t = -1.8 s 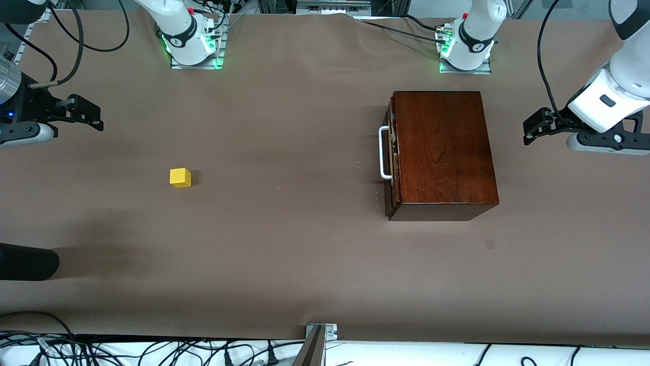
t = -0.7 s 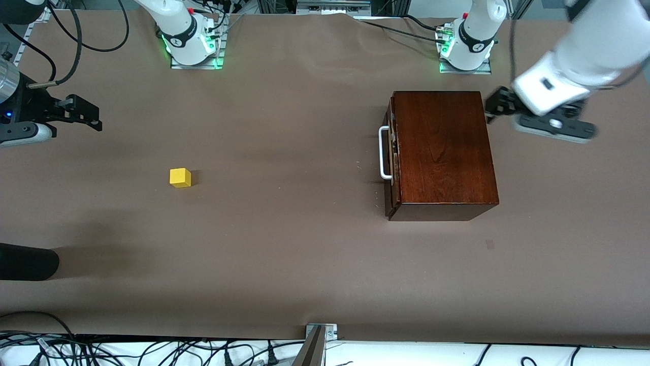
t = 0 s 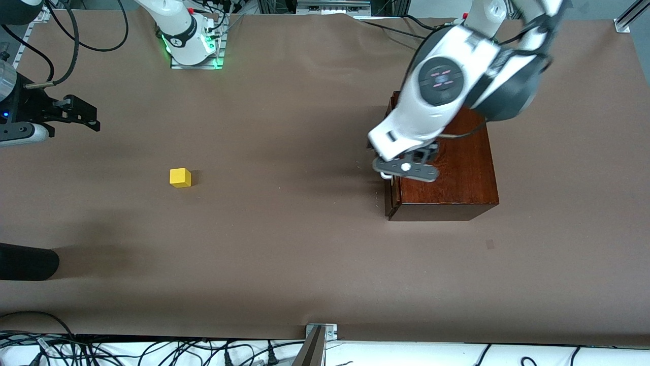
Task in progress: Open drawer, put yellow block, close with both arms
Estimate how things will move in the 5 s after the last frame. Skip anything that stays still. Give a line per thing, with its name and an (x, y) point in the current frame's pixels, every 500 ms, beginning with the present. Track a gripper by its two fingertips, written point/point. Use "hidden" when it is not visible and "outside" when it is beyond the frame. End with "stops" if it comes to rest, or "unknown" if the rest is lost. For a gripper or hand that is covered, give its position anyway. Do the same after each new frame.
wooden drawer with white handle: (434, 154) (434, 154) (434, 154) (434, 154) (434, 154) (431, 154) (421, 154) (410, 154) stops
robot's left gripper: (380, 150)/(414, 157) (367, 154)/(399, 157) (359, 146)/(388, 146) (364, 148)/(392, 148) (359, 149)/(387, 149) (355, 150)/(382, 149) (337, 151)/(364, 152) (328, 148)/(355, 149) (325, 149)/(354, 150) (369, 138)/(404, 136) (463, 141)/(504, 147)

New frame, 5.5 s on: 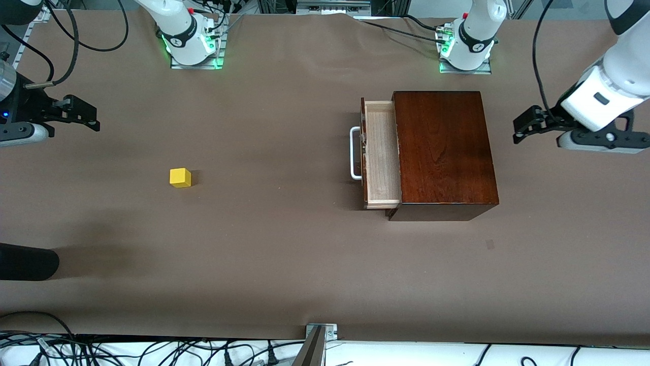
robot's right gripper: (55, 133)/(97, 127) (55, 133)/(97, 127) (54, 133)/(96, 128) (53, 132)/(95, 128) (53, 132)/(95, 128) (53, 132)/(95, 128) (52, 132)/(94, 128) (65, 134)/(105, 128) (116, 160)/(149, 154) (149, 175)/(177, 171) (161, 174)/(187, 170)

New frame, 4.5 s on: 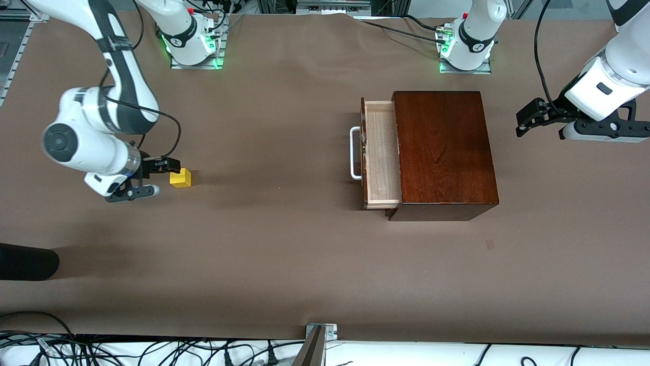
yellow block: (180, 178) (180, 178) (192, 180) (203, 182) (236, 176) (320, 143) (370, 116) (377, 114) (378, 121) (377, 128) (377, 132)
robot's right gripper: (148, 175)/(176, 171) (161, 173)/(187, 170) (170, 178)/(187, 176) (169, 187)/(185, 183) (219, 180)/(235, 169) (314, 151)/(324, 136) (365, 124)/(369, 109) (375, 125)/(376, 111) (376, 131)/(375, 118) (374, 137)/(372, 124) (373, 145)/(371, 127)

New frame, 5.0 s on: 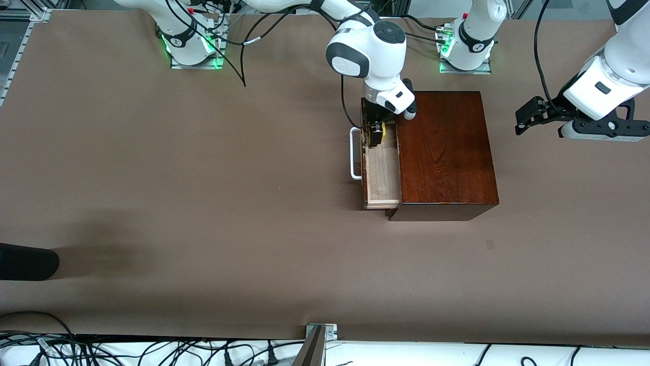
wooden drawer with white handle: (405, 154) (405, 154) (405, 154) (405, 154) (405, 154) (405, 154) (421, 154) (433, 154) stops
robot's left gripper: (519, 129)/(560, 132) (518, 127)/(558, 130) (502, 106)/(541, 121) (446, 96)/(467, 126) (349, 113)/(352, 143) (339, 133)/(334, 160) (361, 134)/(358, 161) (380, 140)/(380, 168) (361, 130)/(371, 157) (405, 129)/(431, 154) (491, 158)/(531, 173)
robot's right gripper: (373, 146)/(371, 127) (378, 142)/(378, 118) (286, 168)/(311, 137) (106, 166)/(145, 145) (73, 130)/(115, 119) (61, 127)/(104, 118) (41, 128)/(85, 123) stops

